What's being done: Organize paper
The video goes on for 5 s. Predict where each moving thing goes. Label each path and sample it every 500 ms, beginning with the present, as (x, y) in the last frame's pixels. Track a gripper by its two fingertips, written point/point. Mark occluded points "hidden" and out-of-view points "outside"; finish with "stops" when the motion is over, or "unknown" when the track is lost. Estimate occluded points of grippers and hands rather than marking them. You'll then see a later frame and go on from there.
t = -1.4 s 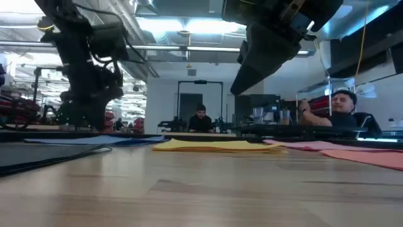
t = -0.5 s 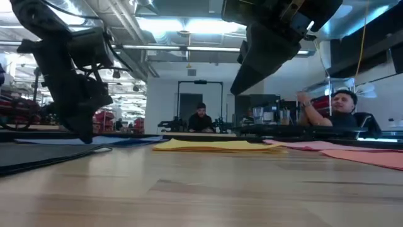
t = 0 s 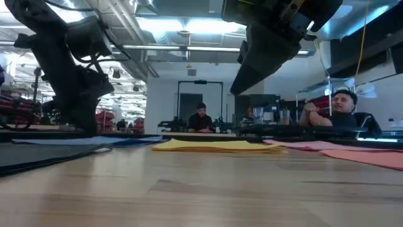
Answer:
left gripper: (92, 136)/(94, 135) (112, 129)/(115, 128) (133, 123)/(135, 122) (150, 119)/(153, 117) (154, 122)/(156, 120) (154, 131)/(157, 129) (155, 138)/(157, 136) (156, 137)/(159, 135) (164, 135)/(166, 134) (160, 142)/(162, 141) (157, 142)/(160, 141)

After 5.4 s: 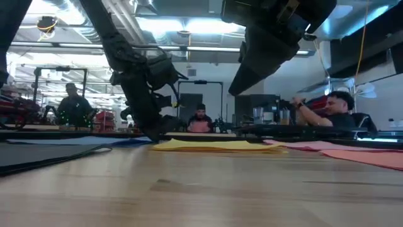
light blue paper sheet: (81, 140) (75, 140) (70, 140) (65, 140) stops
left gripper: (156, 142)/(158, 141) (150, 143)/(152, 142) (143, 143)/(145, 143) (134, 143)/(137, 143) (133, 137)/(136, 136) (121, 127)/(124, 126) (96, 111)/(99, 110) (91, 72)/(93, 71) (85, 34)/(87, 32) (70, 27)/(71, 25) (60, 44)/(60, 41)
right gripper: (232, 96)/(228, 92) (232, 96)/(228, 92) (232, 96)/(228, 93) (232, 96)/(228, 92) (232, 96)/(228, 92) (233, 96)/(228, 92) (245, 84)/(241, 81) (272, 54)/(269, 51) (299, 24)/(298, 21) (316, 18)/(315, 15) (330, 32)/(328, 29)

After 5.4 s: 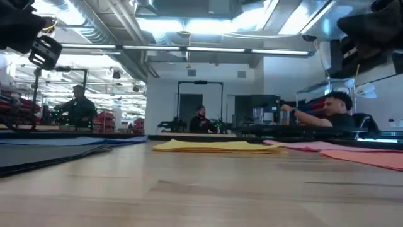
left gripper: (45, 24)/(45, 21) (68, 39)/(69, 36) (92, 53)/(93, 51) (103, 61)/(104, 58) (107, 64)/(108, 61) (110, 80)/(110, 78) (110, 77)/(110, 75) (108, 65)/(109, 63) stops
right gripper: (338, 25)/(337, 22) (335, 34)/(334, 31) (332, 44)/(331, 40) (327, 51)/(325, 48) (319, 58)/(318, 55) (311, 77)/(309, 74) (310, 81)/(309, 78) (311, 75)/(310, 73) (311, 72)/(310, 69) stops

